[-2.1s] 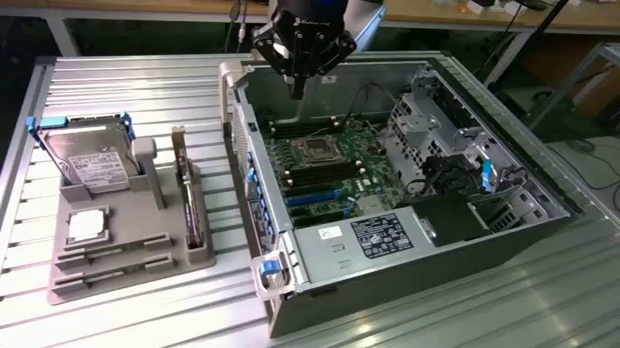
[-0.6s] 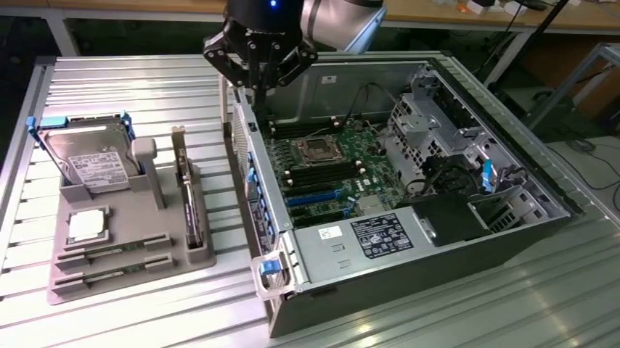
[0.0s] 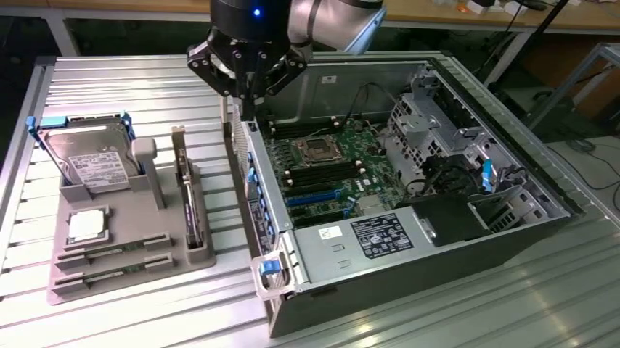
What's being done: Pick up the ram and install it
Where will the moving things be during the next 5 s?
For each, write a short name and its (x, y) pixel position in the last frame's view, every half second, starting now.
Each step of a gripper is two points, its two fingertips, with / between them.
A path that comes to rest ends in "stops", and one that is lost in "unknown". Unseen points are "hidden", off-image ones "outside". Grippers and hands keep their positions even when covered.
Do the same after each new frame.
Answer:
gripper: (245, 118)/(245, 118) (217, 127)/(217, 127) (190, 135)/(190, 135) (156, 148)/(156, 148) (115, 162)/(114, 162) (94, 170)/(93, 170) (94, 170)/(93, 170) (94, 170)/(93, 170) (95, 170)/(94, 170) (96, 174)/(95, 174) (98, 180)/(97, 180)

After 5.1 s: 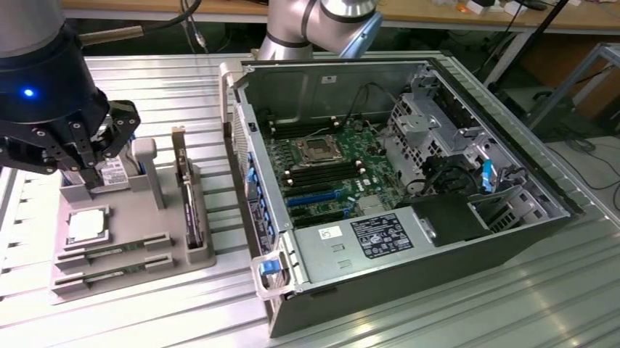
gripper: (98, 181)/(98, 181) (107, 185)/(93, 190) (107, 188)/(95, 195) (111, 190)/(94, 201) (112, 196)/(97, 208) (113, 203)/(101, 217) (114, 209)/(104, 223) (115, 215)/(107, 230) (116, 221)/(110, 236) (117, 227)/(112, 242) (119, 242)/(113, 257)

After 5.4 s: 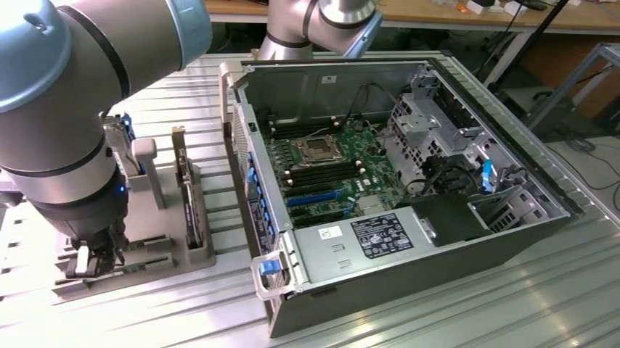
gripper: (119, 246)/(115, 261) (119, 249)/(117, 264) (121, 248)/(120, 263) (120, 249)/(120, 263) (120, 251)/(120, 266) (120, 263)/(121, 278) (121, 259)/(121, 274) (121, 257)/(122, 272) (122, 260)/(123, 274) (124, 263)/(125, 278) (124, 269)/(124, 272)

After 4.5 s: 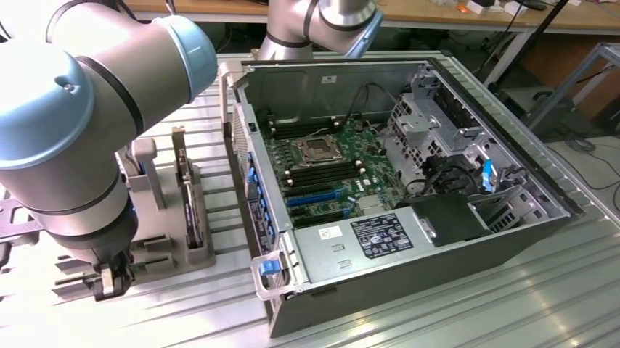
green RAM stick: (113, 273) (113, 273) (110, 269) (106, 263) (96, 252) (94, 240) (101, 226) (124, 200) (150, 179) (179, 163) (213, 152)
gripper: (124, 263)/(125, 278) (124, 269)/(124, 272) (122, 266)/(122, 269) (117, 258)/(117, 261) (110, 250)/(110, 253) (104, 236)/(104, 240) (119, 223)/(119, 226) (143, 201)/(143, 204) (160, 175)/(161, 178) (190, 159)/(190, 162) (220, 151)/(220, 153)

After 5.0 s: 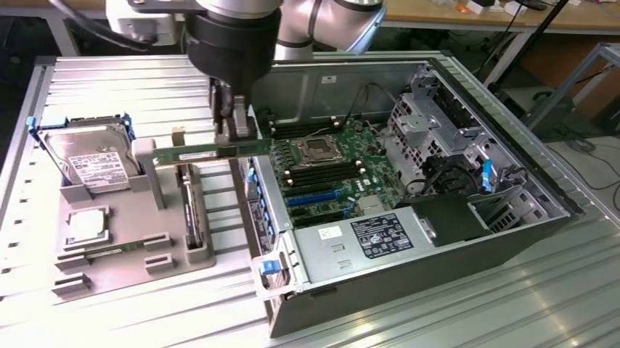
green RAM stick: (213, 152) (237, 145) (260, 138) (281, 130) (301, 122) (319, 115) (326, 113) (332, 112) (338, 111) (341, 115) (340, 124)
gripper: (220, 151)/(220, 153) (249, 144)/(250, 146) (268, 138)/(269, 140) (287, 130)/(288, 132) (304, 122)/(306, 124) (325, 114)/(326, 116) (346, 109)/(347, 111) (346, 109)/(347, 111) (346, 109)/(347, 111) (346, 110)/(347, 112) (346, 120)/(347, 122)

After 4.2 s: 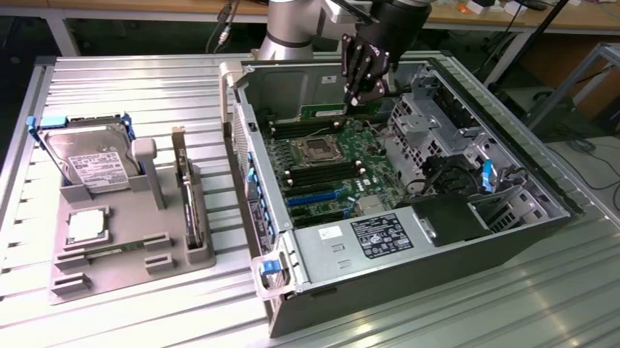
green RAM stick: (341, 110) (340, 119) (340, 127) (339, 136) (338, 142) (336, 146) (334, 147) (332, 151) (330, 155) (327, 160) (325, 164)
gripper: (346, 109)/(347, 111) (347, 114)/(348, 116) (346, 124)/(347, 126) (346, 134)/(347, 136) (344, 141)/(344, 143) (341, 145)/(342, 147) (338, 147)/(339, 149) (335, 148)/(336, 150) (333, 152)/(334, 154) (332, 157)/(333, 158) (330, 162)/(331, 164)

